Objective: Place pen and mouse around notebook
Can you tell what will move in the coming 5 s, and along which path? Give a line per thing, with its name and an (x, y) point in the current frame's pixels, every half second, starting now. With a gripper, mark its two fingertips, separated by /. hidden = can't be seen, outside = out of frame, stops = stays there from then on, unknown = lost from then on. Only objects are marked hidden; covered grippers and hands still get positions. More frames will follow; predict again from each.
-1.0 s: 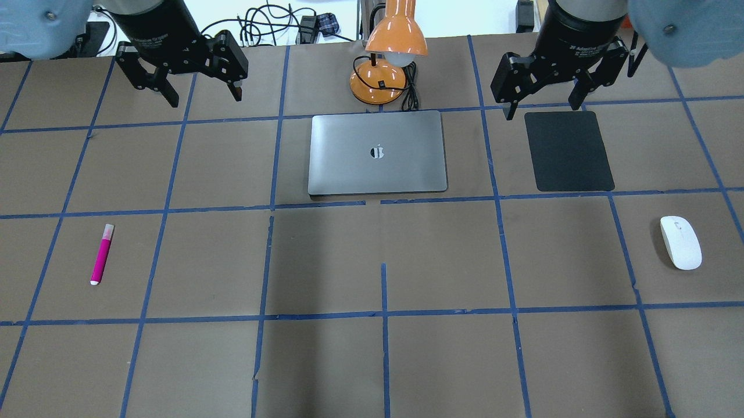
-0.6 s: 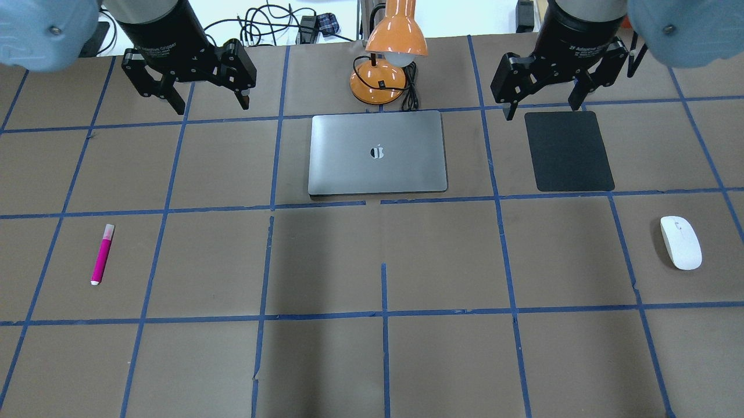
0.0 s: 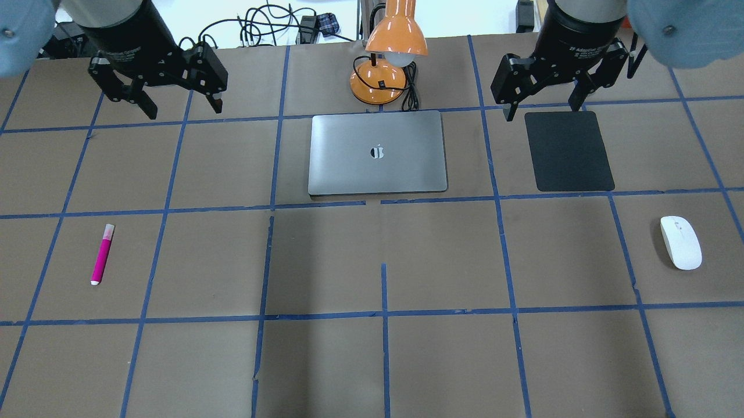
pink pen: (102, 254) (102, 254) (102, 254) (103, 255) (106, 255) (105, 254) (119, 249) (188, 230) (281, 229) (351, 238) (368, 242)
white computer mouse: (681, 243) (681, 243) (681, 243) (681, 243) (682, 243) (684, 242) (677, 229) (632, 170) (595, 148) (576, 153) (573, 154)
robot's left gripper: (157, 115)/(216, 110) (84, 172)/(134, 164) (87, 222)/(126, 224) (89, 242)/(122, 244) (106, 248)/(113, 248) (107, 249)/(113, 249) (106, 244)/(112, 244) (162, 223)/(168, 220) (277, 221)/(282, 216) (353, 234)/(356, 228) (367, 247)/(369, 241)
robot's right gripper: (510, 118)/(570, 109) (565, 137)/(622, 135) (649, 190)/(695, 184) (664, 232)/(708, 226) (661, 243)/(703, 239) (662, 246)/(702, 242) (674, 241)/(703, 238) (628, 171)/(658, 169) (569, 147)/(595, 145) (559, 154)/(591, 152) (562, 128)/(604, 125)

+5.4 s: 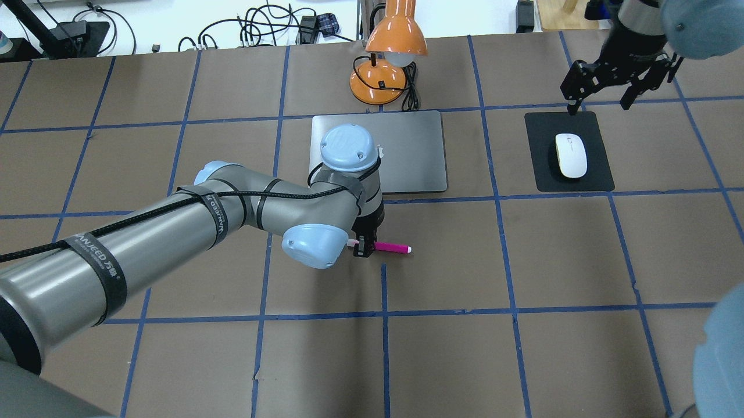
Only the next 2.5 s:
robot's left gripper: (371, 247)/(372, 241) (369, 247)/(373, 229) (320, 226)/(351, 194) (232, 194)/(286, 182) (162, 167)/(221, 169) (156, 151)/(216, 151)
robot's right gripper: (574, 111)/(623, 105) (583, 94)/(641, 85) (561, 110)/(617, 105) (550, 109)/(607, 102) (532, 109)/(588, 102) (517, 103)/(576, 93)

